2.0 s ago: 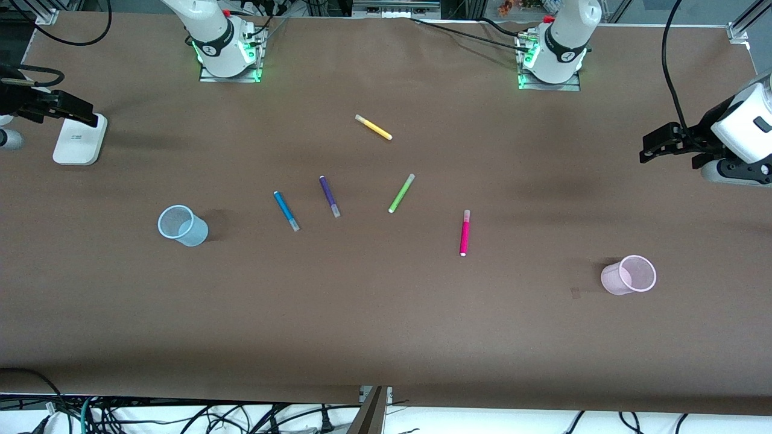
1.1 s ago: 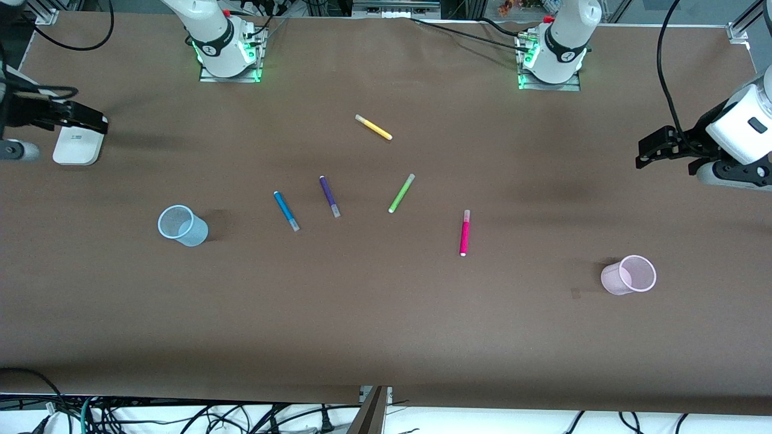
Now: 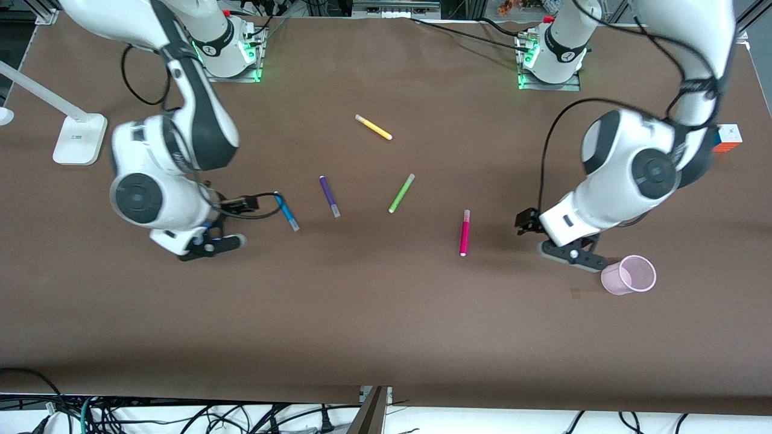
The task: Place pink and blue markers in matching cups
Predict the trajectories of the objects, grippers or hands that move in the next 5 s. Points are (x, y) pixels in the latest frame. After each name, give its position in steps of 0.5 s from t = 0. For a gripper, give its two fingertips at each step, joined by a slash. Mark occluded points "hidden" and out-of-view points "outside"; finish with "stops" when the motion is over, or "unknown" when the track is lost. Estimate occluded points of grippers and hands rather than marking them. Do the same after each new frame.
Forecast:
blue marker: (286, 211) (286, 211) (286, 211) (286, 211) (285, 212) (279, 216) (273, 220) (255, 222) (222, 220) (193, 214) (184, 207)
robot's left gripper: (522, 230)/(558, 241) (474, 237)/(506, 246) (453, 229)/(483, 238) (455, 219)/(479, 227) (466, 222)/(472, 223) (500, 217)/(506, 219) (602, 209)/(608, 213) (668, 224)/(674, 230) (702, 240)/(707, 246) (691, 252)/(695, 258) (676, 255)/(685, 269)
robot's right gripper: (211, 217)/(248, 208) (260, 227)/(292, 213) (270, 234)/(300, 220) (273, 232)/(301, 218) (282, 227)/(300, 218) (289, 225)/(297, 221) (290, 234)/(295, 231) (256, 234)/(262, 230) (230, 229)/(234, 223) (203, 222)/(206, 215) (194, 211)/(195, 205)

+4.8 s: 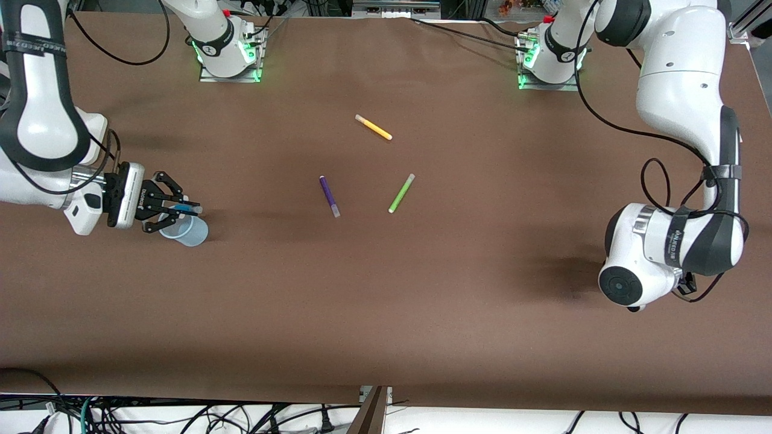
blue marker: (186, 209) (181, 203) (180, 208) (179, 213) (179, 219) (183, 224) stops
robot's left gripper: (681, 256)/(686, 263) (662, 248)/(683, 279) (636, 228)/(678, 255) (598, 197)/(646, 208) (628, 191)/(678, 198) (642, 175)/(691, 181) (648, 174)/(697, 180) stops
robot's right gripper: (196, 214)/(197, 207) (189, 205)/(189, 198) (185, 206)/(185, 199) (185, 214)/(185, 207) (186, 225)/(187, 210) (165, 238)/(169, 200) (134, 238)/(145, 204) (113, 223)/(139, 203) (107, 187)/(147, 179) (97, 139)/(142, 139) (45, 104)/(96, 108)

